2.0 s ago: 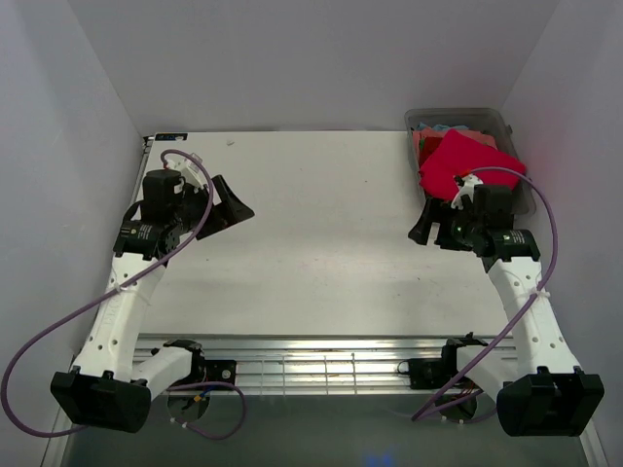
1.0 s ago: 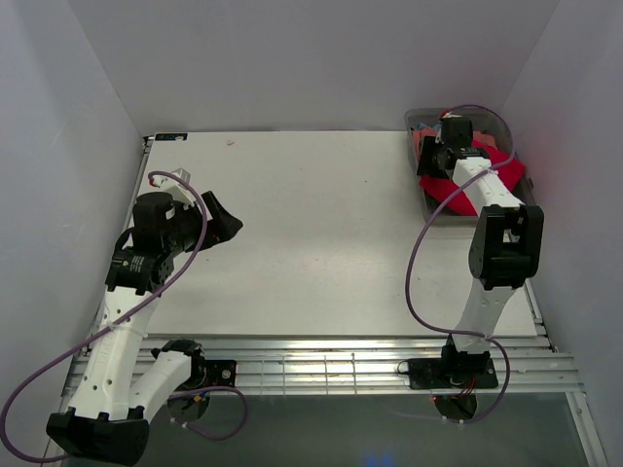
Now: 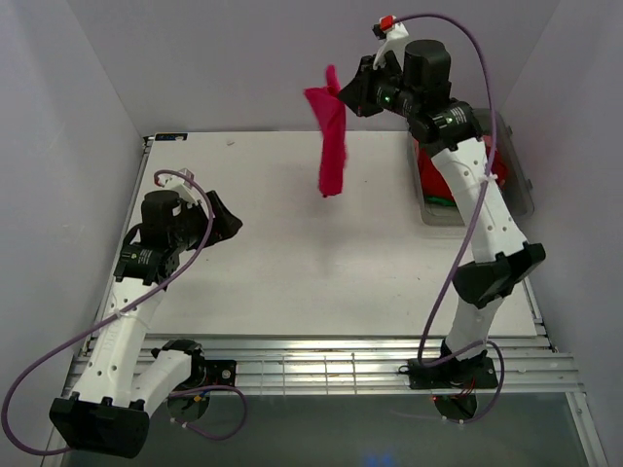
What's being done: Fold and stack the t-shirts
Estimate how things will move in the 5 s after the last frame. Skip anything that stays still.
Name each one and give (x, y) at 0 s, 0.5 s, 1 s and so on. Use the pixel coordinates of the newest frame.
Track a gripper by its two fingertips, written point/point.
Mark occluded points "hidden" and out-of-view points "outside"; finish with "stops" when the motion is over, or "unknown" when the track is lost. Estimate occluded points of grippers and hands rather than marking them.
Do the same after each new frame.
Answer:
crimson t-shirt: (330, 132) (332, 285) (340, 299) (339, 300) (339, 301) (339, 302) (323, 300) (292, 290) (348, 278) stops
robot's left gripper: (213, 230)/(240, 221) (212, 237)/(238, 228) (223, 254)/(243, 245) (221, 267)/(242, 256) (221, 267)/(242, 256) (220, 269)/(241, 258) (220, 268)/(241, 257) (219, 259)/(239, 248) (242, 258)/(261, 250) (312, 256)/(335, 256) (321, 262)/(341, 262)
robot's right gripper: (343, 93)/(343, 93) (375, 236)/(382, 236) (368, 248)/(387, 246) (315, 326)/(327, 317) (304, 332)/(315, 322) (303, 322)/(311, 314) (262, 238)/(262, 238) (390, 235)/(390, 235) (393, 256)/(411, 253) (356, 255)/(372, 250) (364, 265)/(364, 265)

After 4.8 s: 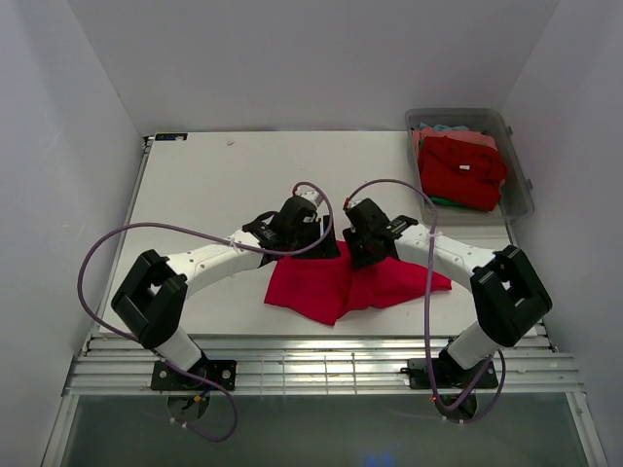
crimson t-shirt: (348, 278) (346, 277) (355, 293) (357, 298) (357, 298) (357, 298) (357, 298) (359, 297) (357, 248) (354, 236) (354, 249)
robot's left gripper: (317, 254)/(340, 254) (326, 273)/(336, 273) (322, 268)/(322, 268) (278, 222)/(278, 222) (282, 250)/(312, 247) (283, 256)/(313, 253) (283, 259)/(312, 256) (283, 259)/(312, 257) (290, 248)/(320, 246) (306, 216)/(336, 213) (305, 232)/(334, 229)
robot's right gripper: (355, 264)/(364, 261) (370, 262)/(370, 262) (389, 347)/(394, 346) (372, 313)/(395, 311) (389, 273)/(409, 272) (372, 258)/(390, 256) (357, 257)/(373, 254) (364, 259)/(364, 259) (362, 168)/(362, 168) (364, 217)/(365, 216) (354, 260)/(368, 256)

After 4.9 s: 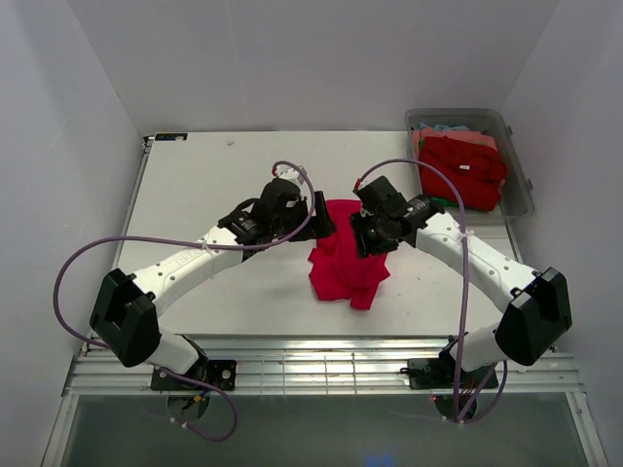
crimson t-shirt: (354, 249) (354, 249) (354, 249) (354, 249) (354, 249) (354, 249) (354, 249) (354, 247) (336, 234) (300, 208) (321, 201)
robot's left gripper: (306, 230)/(334, 228) (303, 240)/(332, 237) (352, 250)/(380, 259) (346, 264)/(371, 275) (341, 268)/(365, 277) (355, 272)/(360, 274) (341, 243)/(341, 243) (316, 213)/(316, 213) (282, 186)/(282, 186) (204, 113)/(204, 113) (180, 135)/(180, 135)
robot's right gripper: (358, 256)/(371, 252) (344, 286)/(357, 283) (382, 281)/(397, 281) (392, 295)/(408, 297) (391, 298)/(407, 300) (390, 306)/(399, 307) (369, 301)/(384, 303) (356, 303)/(370, 303) (372, 294)/(372, 294) (433, 208)/(433, 208) (483, 148)/(483, 148)

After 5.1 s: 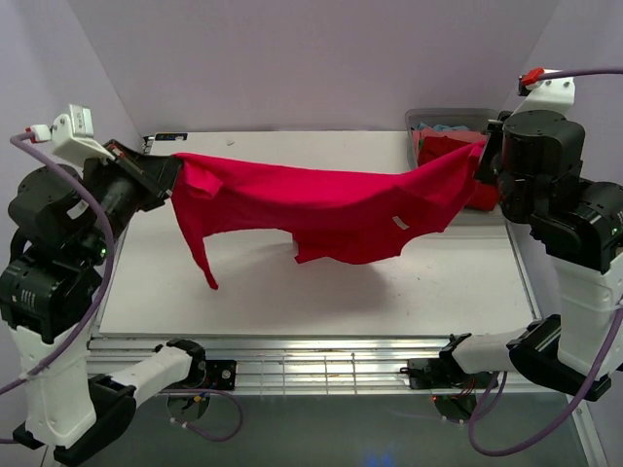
crimson t-shirt: (325, 199) (319, 257) (316, 276) stops
robot's left gripper: (180, 155)/(180, 155) (219, 221)/(220, 220) (215, 238)/(243, 224) (250, 273)/(270, 268) (251, 262)/(270, 259) (254, 261)/(264, 259) (254, 262)/(265, 260) (254, 267)/(263, 266) stops
robot's right gripper: (490, 147)/(490, 147) (468, 151)/(469, 151) (398, 205)/(411, 203) (394, 240)/(408, 238) (398, 251)/(411, 249) (404, 259)/(417, 257) (416, 271)/(430, 271) (418, 284)/(433, 286) (414, 296)/(428, 298) (418, 293)/(432, 295) (418, 290)/(429, 290)

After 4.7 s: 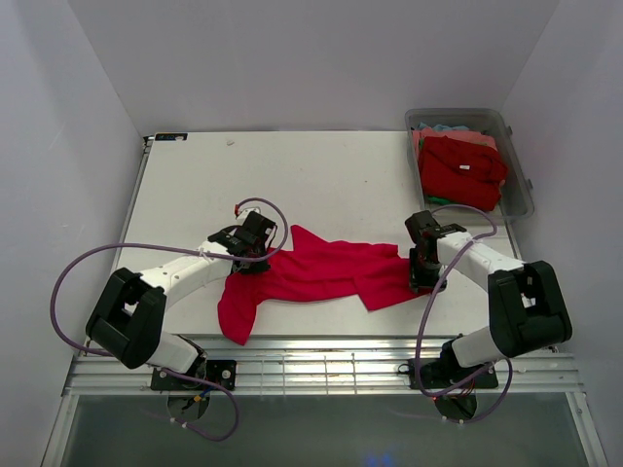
crimson t-shirt: (316, 275) (316, 275) (316, 274) (316, 272) (336, 245) (326, 223) (330, 232) (341, 265) (332, 244) (334, 171) (329, 137)
robot's left gripper: (255, 267)/(262, 266) (255, 267)/(262, 266) (258, 264)/(261, 264) (258, 243)/(258, 243) (238, 196)/(238, 196) (203, 155)/(203, 155) (148, 175)/(148, 175) (129, 170)/(129, 170) (230, 153)/(230, 153) (218, 68)/(218, 68) (214, 142)/(214, 142)
robot's right gripper: (418, 292)/(432, 293) (419, 289)/(420, 289) (420, 275)/(420, 275) (426, 234)/(426, 234) (438, 181)/(438, 181) (468, 140)/(468, 140) (525, 167)/(525, 167) (521, 113)/(521, 113) (419, 122)/(419, 122) (436, 33)/(436, 33) (429, 128)/(429, 128)

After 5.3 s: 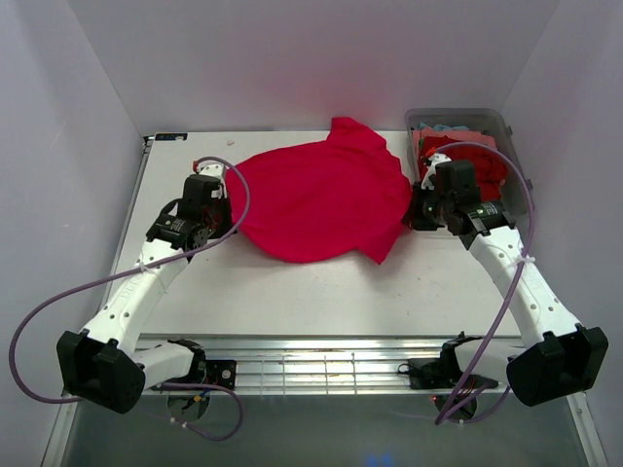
crimson t-shirt: (320, 195) (316, 219) (314, 234) (313, 235) (313, 235) (314, 235) (316, 235) (317, 235) (320, 235) (317, 235) (312, 229)
robot's left gripper: (230, 224)/(230, 224) (223, 249)/(223, 249) (207, 250)/(223, 248) (232, 240)/(232, 240) (235, 280)/(235, 280) (231, 291)/(231, 291) (219, 281)/(219, 281) (221, 281)/(221, 281) (220, 282)/(220, 282) (215, 282)/(215, 282) (207, 276)/(207, 276)
robot's right gripper: (404, 220)/(404, 220) (388, 264)/(388, 264) (386, 323)/(403, 323) (376, 290)/(376, 290) (385, 297)/(385, 297) (391, 300)/(391, 300) (410, 285)/(410, 285) (408, 278)/(408, 278) (424, 276)/(424, 276) (423, 267)/(423, 267) (421, 260)/(421, 260)

